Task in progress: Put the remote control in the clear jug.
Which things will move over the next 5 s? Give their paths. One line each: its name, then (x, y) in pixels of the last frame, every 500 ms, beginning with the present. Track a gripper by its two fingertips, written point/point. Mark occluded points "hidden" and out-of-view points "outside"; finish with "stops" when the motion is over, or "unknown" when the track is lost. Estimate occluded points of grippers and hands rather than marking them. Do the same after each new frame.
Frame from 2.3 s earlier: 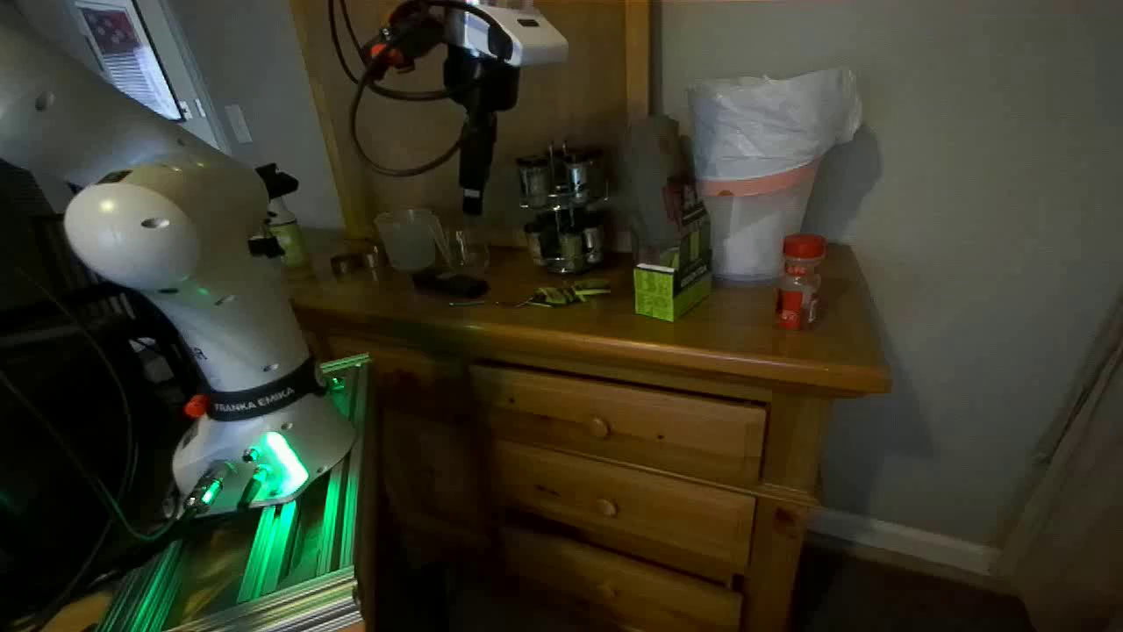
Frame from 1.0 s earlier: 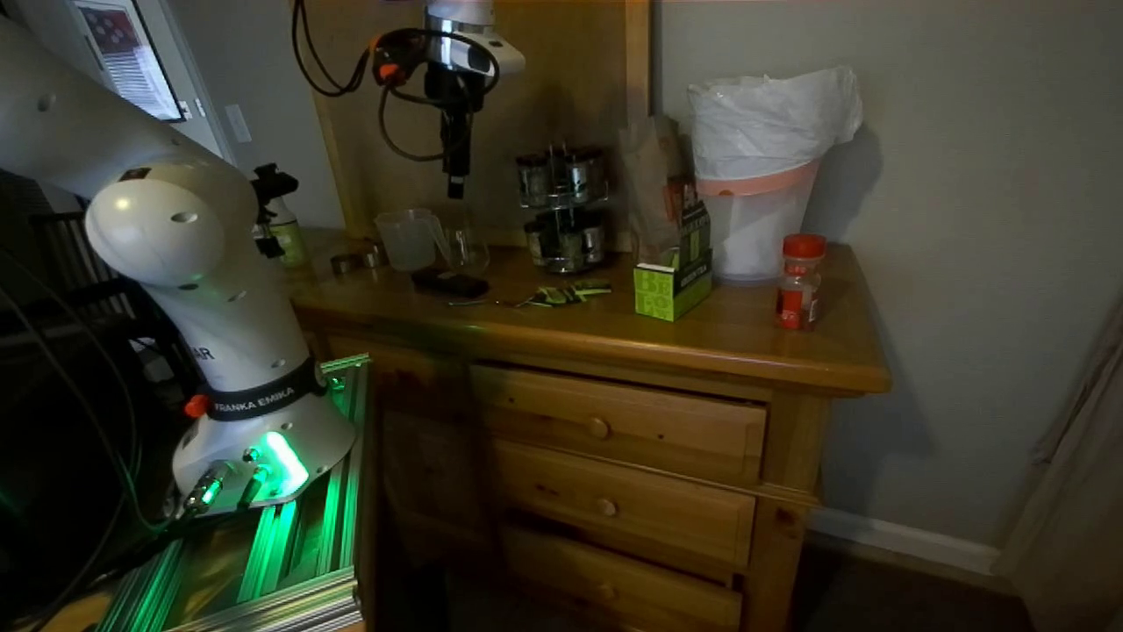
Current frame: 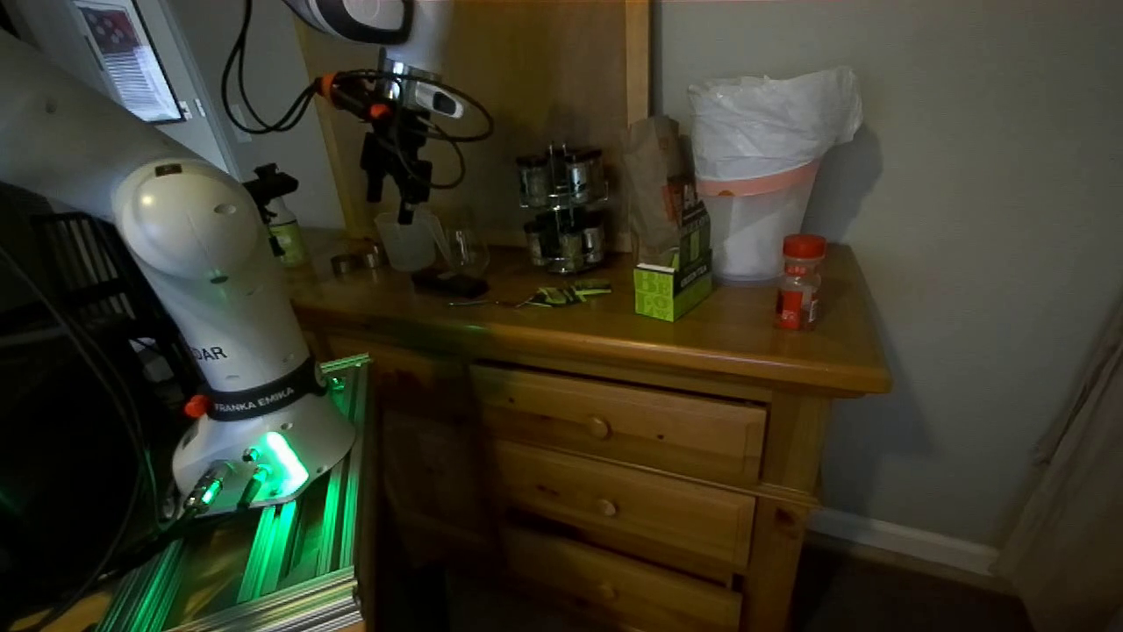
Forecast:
gripper: (405, 224)/(377, 204) (410, 221)/(377, 202) (405, 222)/(361, 208) (409, 227)/(363, 213) (441, 213)/(394, 210) (434, 215)/(388, 217) (413, 222)/(366, 220) (421, 214)/(376, 216) (450, 199)/(407, 210) (474, 204)/(435, 221) (482, 230)/(444, 247)

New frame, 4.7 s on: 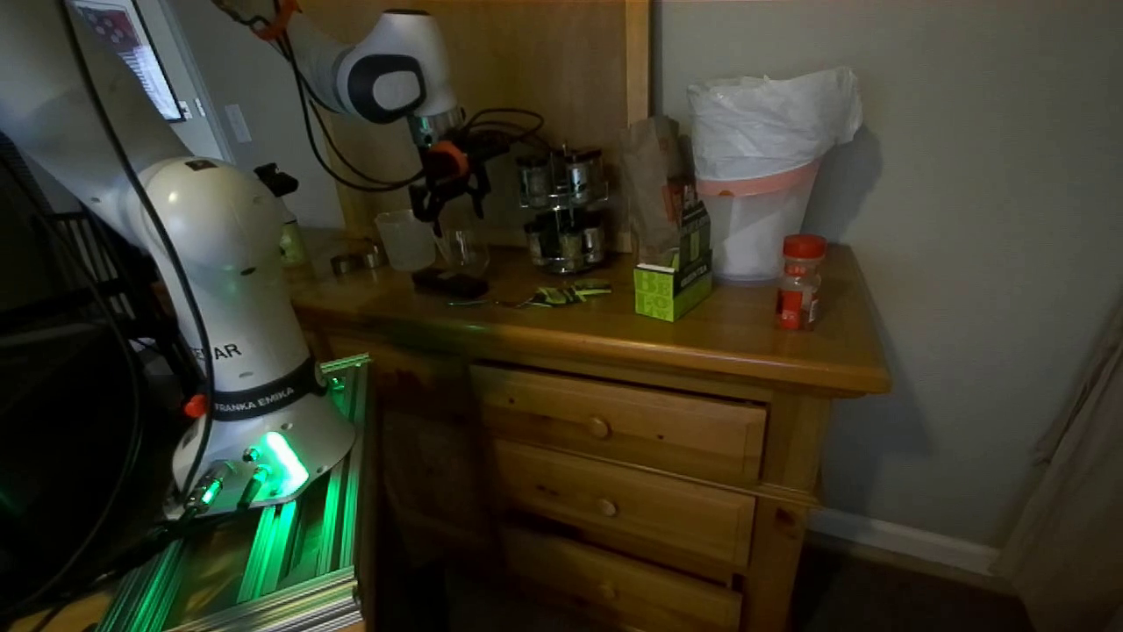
black remote control: (449, 283) (449, 283) (449, 283) (449, 283) (449, 283) (449, 283) (449, 283) (452, 283) (454, 277) (453, 259) (464, 277)
gripper: (479, 218)/(441, 235) (483, 240)/(445, 256) (489, 258)/(452, 273) (489, 269)/(452, 284) (484, 266)/(450, 283) (485, 268)/(452, 286) (489, 281)/(462, 297) (489, 286)/(470, 298) (487, 275)/(465, 286) (478, 251)/(454, 260) (478, 222)/(453, 231)

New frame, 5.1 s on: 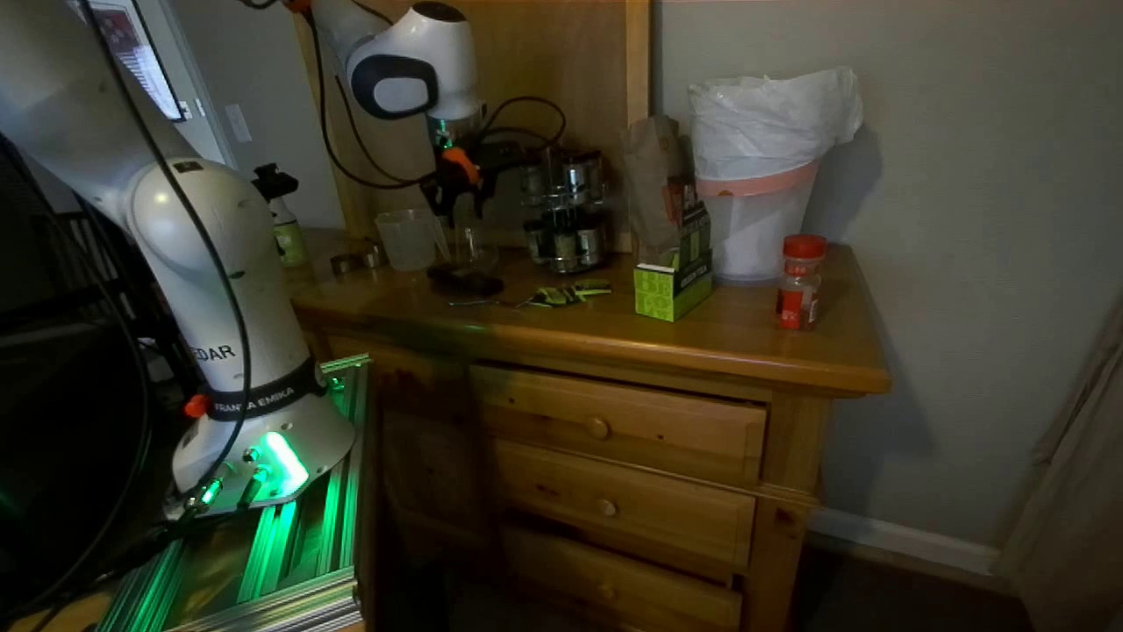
gripper: (478, 218)/(453, 227) (474, 194)/(448, 204) (478, 220)/(435, 232) (486, 250)/(441, 255) (489, 257)/(444, 261) (489, 270)/(444, 269) (494, 251)/(453, 261) (498, 251)/(458, 265) (487, 265)/(449, 279) (498, 266)/(461, 281) (506, 276)/(470, 293)

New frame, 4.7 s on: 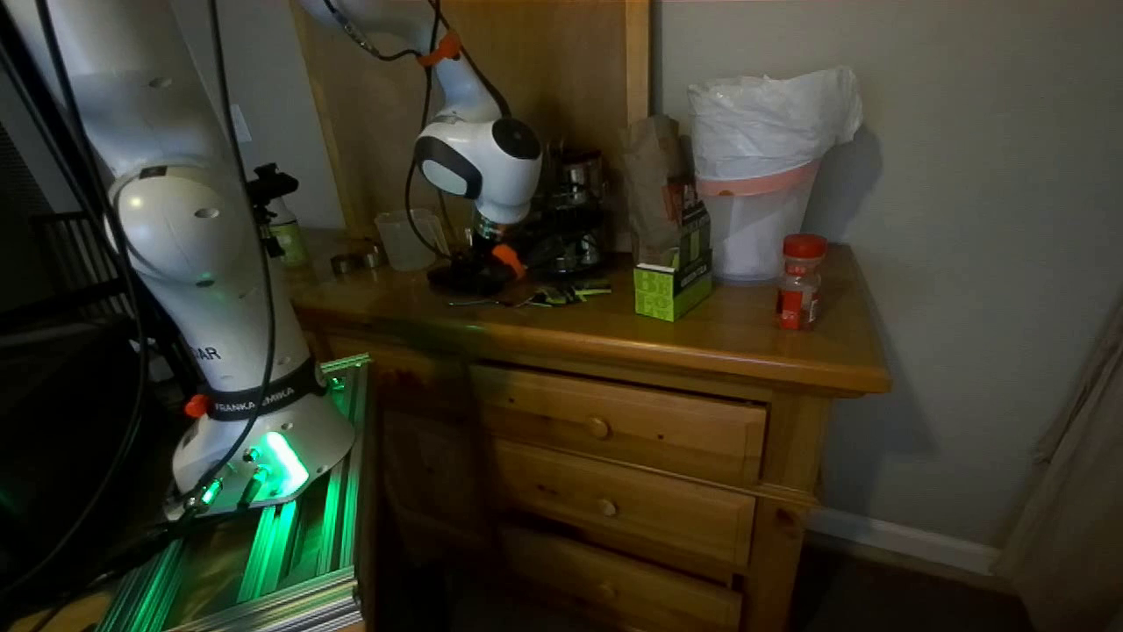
black remote control: (465, 279) (466, 279) (465, 277) (450, 268) (436, 228) (426, 196) (425, 181) (420, 169) (413, 173) (407, 182) (403, 188)
gripper: (502, 270)/(466, 286) (505, 282)/(472, 297) (499, 287)/(477, 296) (481, 287)/(458, 293) (462, 253)/(438, 257) (464, 213)/(438, 218) (449, 186)/(423, 193) (442, 138)/(418, 150) (426, 150)/(404, 162) stops

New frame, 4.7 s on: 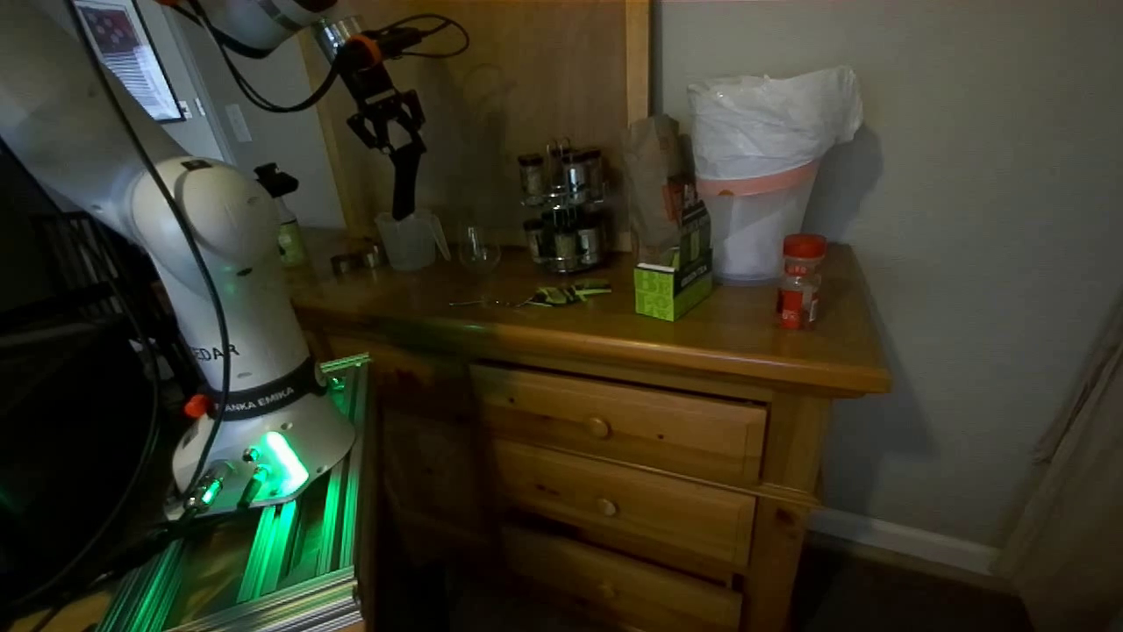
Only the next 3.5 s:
black remote control: (405, 183) (401, 192) (396, 201) (397, 213) (399, 222) (402, 226) stops
gripper: (423, 152)/(402, 164) (419, 143)/(402, 155) (411, 165)/(399, 175) (411, 182)/(399, 190) (415, 189)/(404, 197) (416, 199)/(404, 206) (416, 178)/(398, 192) (422, 123)/(399, 146)

